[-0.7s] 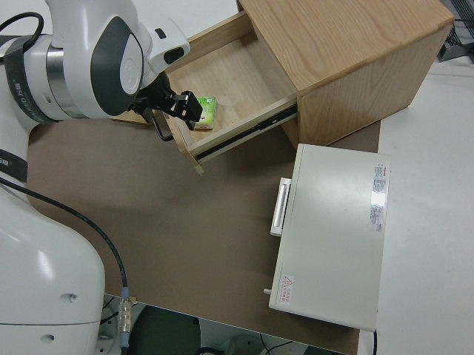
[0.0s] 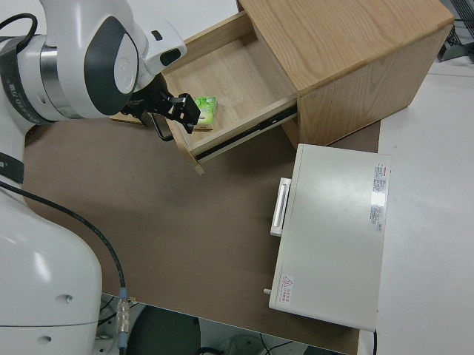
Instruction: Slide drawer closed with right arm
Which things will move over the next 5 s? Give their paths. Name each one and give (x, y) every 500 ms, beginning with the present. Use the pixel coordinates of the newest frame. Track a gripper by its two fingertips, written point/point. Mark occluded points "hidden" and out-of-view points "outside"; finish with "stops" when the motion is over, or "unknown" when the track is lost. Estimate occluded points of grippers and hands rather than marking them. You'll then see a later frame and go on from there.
robot's right gripper: (190, 131)/(151, 125) (191, 130)/(152, 125) (189, 130)/(150, 125) (184, 131)/(149, 126) (166, 139)/(160, 137) (141, 147)/(141, 146) (118, 158)/(118, 158) (123, 163)/(123, 163) (137, 156)/(136, 156) (145, 153)/(145, 153) (152, 143)/(152, 142)

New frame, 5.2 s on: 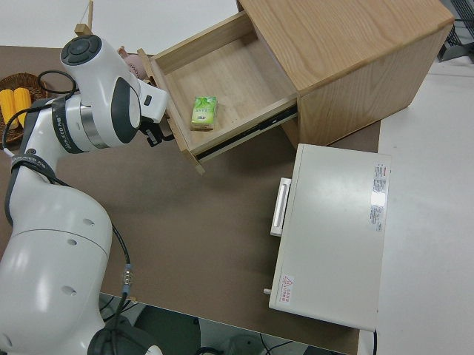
wooden drawer with black handle: (221, 90) (230, 85) (240, 80) (250, 74) (260, 69) (270, 64) stops
green tissue pack: (204, 112) (220, 105) (235, 97) hidden hidden hidden hidden hidden hidden hidden hidden
robot's right gripper: (158, 140)/(158, 140) (162, 121)/(162, 121) (184, 113)/(184, 113) (203, 104)/(203, 104) (236, 97)/(236, 97) (260, 92)/(260, 92) (260, 92)/(260, 92) (242, 91)/(242, 90) (209, 110)/(201, 102) (206, 119)/(175, 108) (206, 127)/(168, 123)

